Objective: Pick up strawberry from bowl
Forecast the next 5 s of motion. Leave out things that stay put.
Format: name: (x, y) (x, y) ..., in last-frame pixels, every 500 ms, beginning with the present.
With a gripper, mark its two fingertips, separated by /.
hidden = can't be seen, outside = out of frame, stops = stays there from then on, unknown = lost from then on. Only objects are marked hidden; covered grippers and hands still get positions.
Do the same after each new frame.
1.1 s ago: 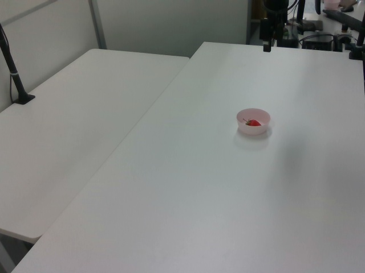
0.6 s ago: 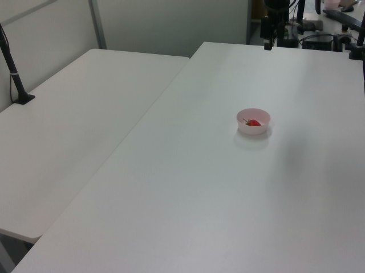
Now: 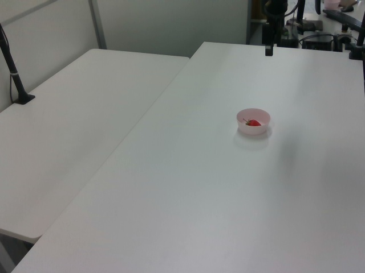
red strawberry: (253, 124) (253, 124) (253, 124) (253, 124) (253, 124) (253, 124) (255, 123) (256, 116) (260, 96) (262, 84) (259, 88)
gripper: (277, 44)/(269, 55) (270, 66)/(265, 75) (265, 91)/(260, 100) (258, 109)/(252, 118) (257, 113)/(251, 123) (257, 118)/(251, 127) (257, 121)/(252, 129) (256, 119)/(252, 125) (257, 93)/(253, 98) (261, 80)/(258, 86) (259, 86)/(257, 92)

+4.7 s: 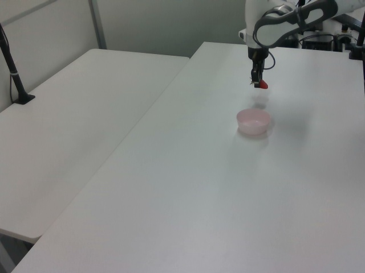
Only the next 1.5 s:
gripper: (260, 82)/(258, 87) (259, 86)/(257, 92) (256, 73)/(251, 86) (260, 57)/(251, 71)

